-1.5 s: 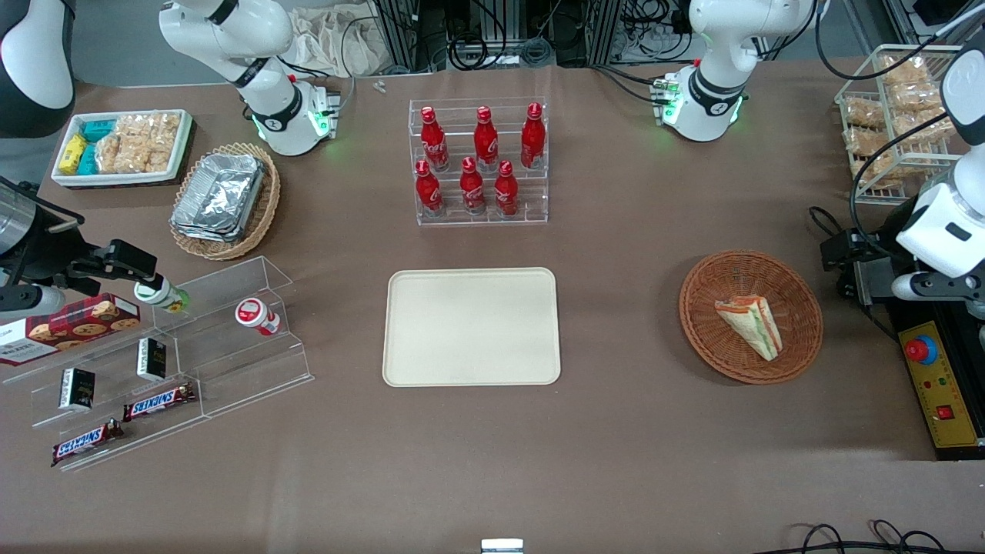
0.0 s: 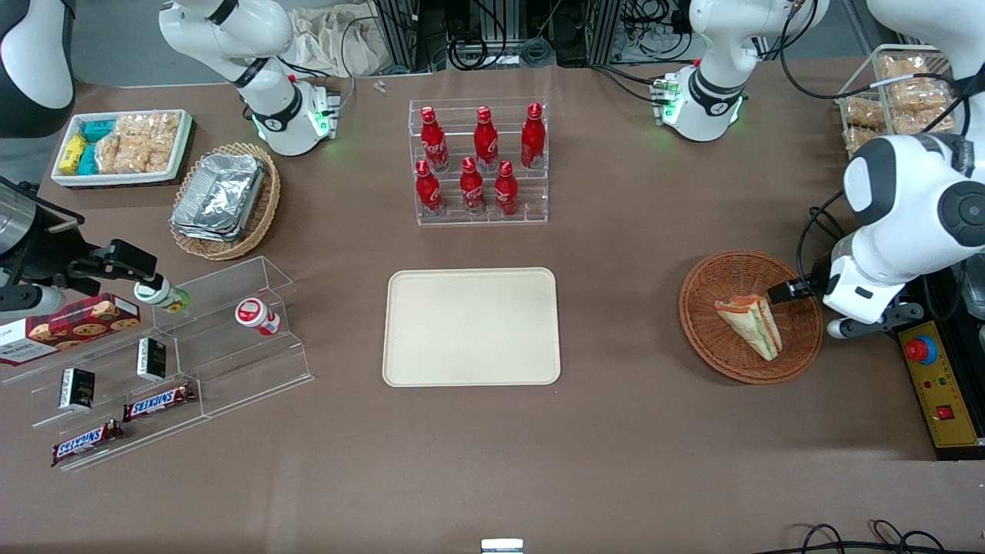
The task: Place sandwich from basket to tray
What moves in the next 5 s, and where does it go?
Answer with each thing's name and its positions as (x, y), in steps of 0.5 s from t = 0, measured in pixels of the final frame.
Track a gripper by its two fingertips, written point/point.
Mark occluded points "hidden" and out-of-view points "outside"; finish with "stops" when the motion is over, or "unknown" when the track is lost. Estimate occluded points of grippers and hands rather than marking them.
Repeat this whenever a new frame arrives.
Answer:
gripper: (774, 301)/(819, 289) (756, 307)/(796, 293) (748, 309)/(787, 295) (754, 308)/(793, 293) (797, 276)/(848, 267) (807, 267)/(861, 262) (769, 303)/(815, 292) (752, 315)/(791, 299) (742, 318)/(779, 300) (736, 330)/(765, 310) (735, 337)/(745, 327)

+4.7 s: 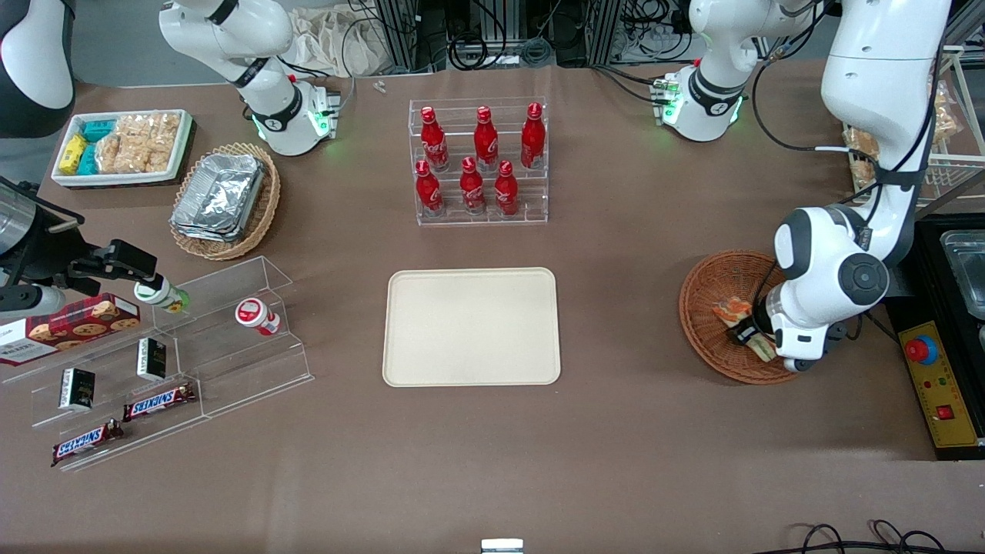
wrapped triangular sandwich: (751, 325) (760, 319) (770, 313) (753, 295) (648, 309) (564, 329) (538, 332) stops
gripper: (732, 336)/(751, 319) (739, 339)/(746, 331) (765, 316)/(775, 308) (759, 292)/(774, 287) (634, 309)/(649, 307) (540, 326)/(550, 326) (526, 328)/(535, 328) (518, 319)/(540, 319) (512, 321)/(553, 319) (576, 317)/(624, 306) (680, 312)/(731, 295)

